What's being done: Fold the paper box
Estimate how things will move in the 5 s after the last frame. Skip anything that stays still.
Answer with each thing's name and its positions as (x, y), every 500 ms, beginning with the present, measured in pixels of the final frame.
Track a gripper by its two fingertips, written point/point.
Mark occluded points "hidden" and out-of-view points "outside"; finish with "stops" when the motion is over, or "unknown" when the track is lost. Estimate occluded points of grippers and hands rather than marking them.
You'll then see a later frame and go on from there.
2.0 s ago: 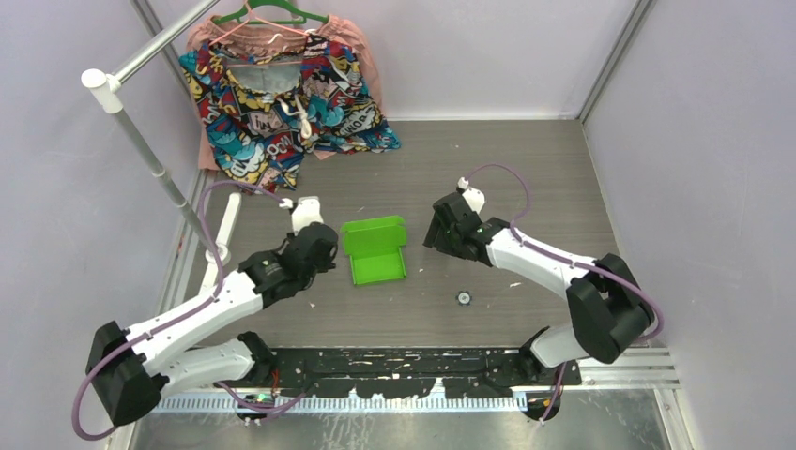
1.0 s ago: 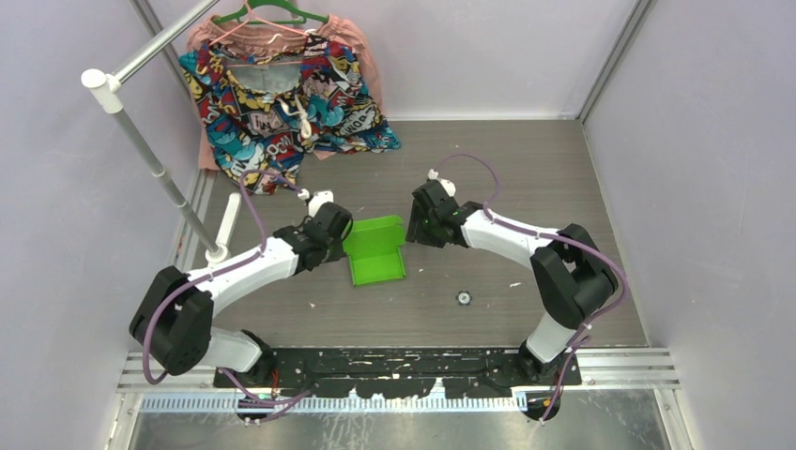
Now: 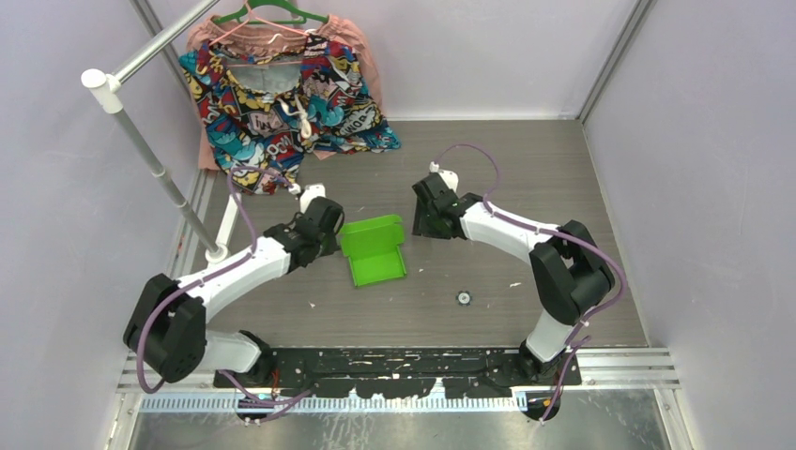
green paper box: (374, 250) (374, 250) (374, 249) (371, 247) (369, 247) (366, 249) (334, 265) (323, 270) stops
robot's left gripper: (327, 242)/(328, 242) (332, 247)/(333, 247) (339, 241)/(340, 241) (341, 241)/(342, 240) (343, 239)/(344, 239) (342, 241)/(343, 241) (358, 228)/(359, 228) (358, 228)/(359, 228) (305, 215)/(309, 214) (299, 227)/(303, 225) (289, 225)/(294, 223)
robot's right gripper: (418, 231)/(433, 232) (415, 233)/(430, 234) (405, 233)/(420, 233) (398, 242)/(413, 241) (396, 242)/(412, 240) (397, 245)/(412, 243) (393, 246)/(408, 244) (390, 252)/(405, 249) (348, 241)/(362, 232) (342, 248)/(350, 234) (331, 246)/(337, 231)

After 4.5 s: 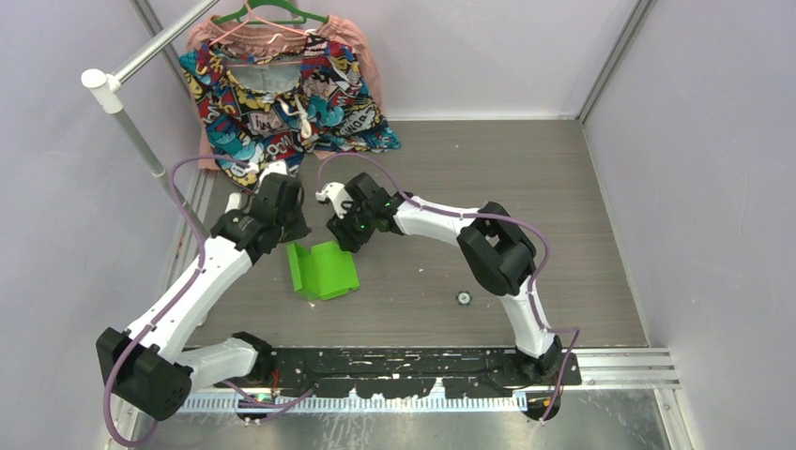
green paper box: (323, 270) (323, 270) (323, 271) (319, 268) (315, 266) (313, 263) (350, 252) (371, 239) (376, 232) (376, 234) (373, 239)
robot's left gripper: (298, 226)/(303, 225) (289, 225)/(293, 223) (290, 226)/(294, 225) (287, 226)/(291, 225) (286, 226)/(290, 225) (286, 227)/(289, 225) (288, 227)/(292, 226) (293, 248)/(297, 247) (302, 262)/(306, 261) (314, 260)/(317, 259) (328, 253)/(330, 252)
robot's right gripper: (341, 248)/(350, 234) (330, 246)/(337, 231) (329, 256)/(334, 240) (323, 250)/(330, 233) (323, 249)/(326, 239) (331, 247)/(331, 247) (374, 243)/(374, 242) (398, 241)/(399, 241) (400, 239)/(400, 239) (398, 243)/(401, 241) (395, 245)/(397, 244)

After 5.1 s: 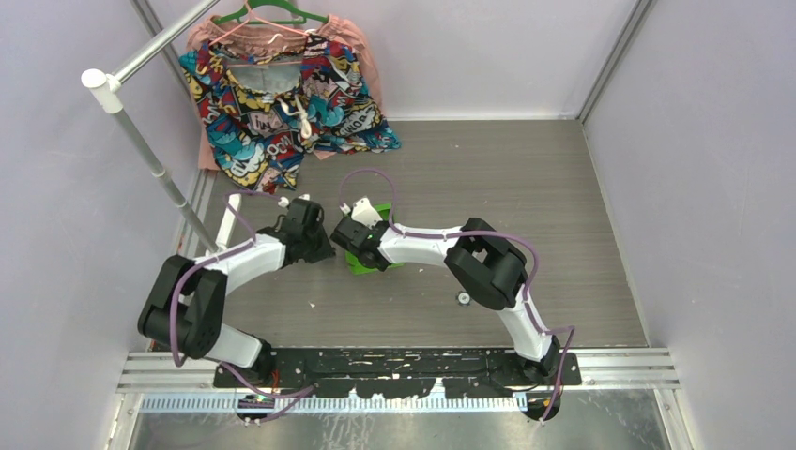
robot's left gripper: (332, 253)/(334, 252) (344, 247)/(346, 246) (348, 246)/(350, 245) (346, 244)/(348, 243) (345, 242)/(347, 241) (343, 250)/(347, 248) (343, 253)/(347, 251) (345, 252)/(348, 250) (350, 246)/(353, 244) (353, 243)/(356, 242) (350, 238)/(353, 237)

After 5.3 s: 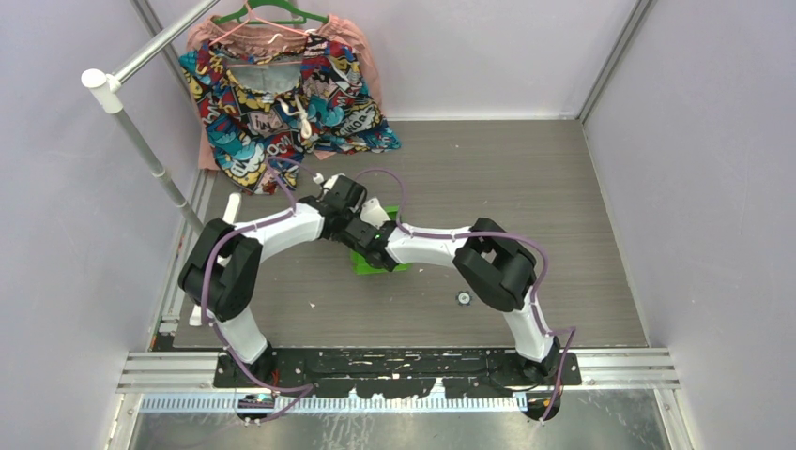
green paper box: (378, 241) (372, 245) (367, 247) (358, 255) (362, 264) (361, 262) (361, 262) (362, 262) (366, 258) (370, 253) (371, 251)
robot's left gripper: (354, 237)/(357, 236) (358, 237)/(360, 236) (354, 236)/(357, 236) (350, 249)/(352, 249) (358, 259)/(360, 258) (366, 239)/(370, 239) (355, 246)/(357, 246) (350, 270)/(351, 270) (359, 264)/(360, 264) stops
robot's right gripper: (398, 250)/(405, 247) (394, 253)/(400, 250) (388, 256)/(399, 251) (377, 266)/(400, 256) (378, 277)/(404, 265) (363, 271)/(386, 258) (392, 254)/(393, 254) (397, 280)/(397, 280) (392, 279)/(392, 279) (401, 263)/(401, 263) (406, 264)/(406, 264)

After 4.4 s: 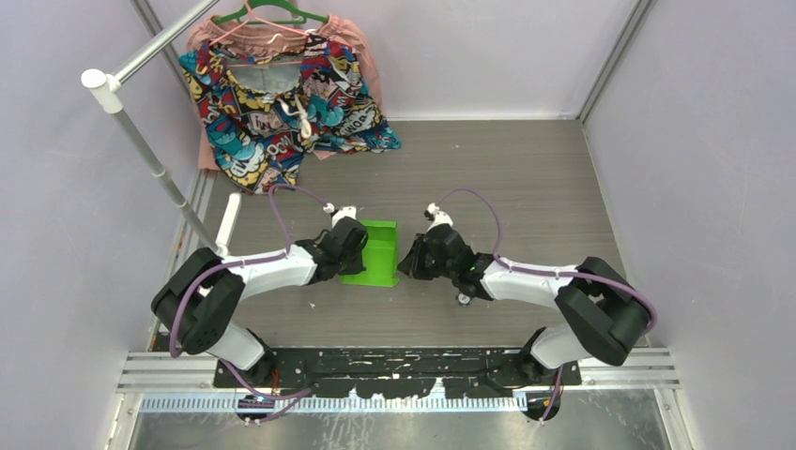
robot's right gripper: (400, 266)/(400, 266) (405, 264)/(406, 264) (405, 263)/(406, 263) (405, 257)/(405, 257) (411, 249)/(412, 249) (401, 248)/(401, 248) (396, 245)/(397, 245) (388, 240)/(389, 240) (382, 242)/(382, 242) (377, 245)/(377, 245) (406, 240)/(406, 240)

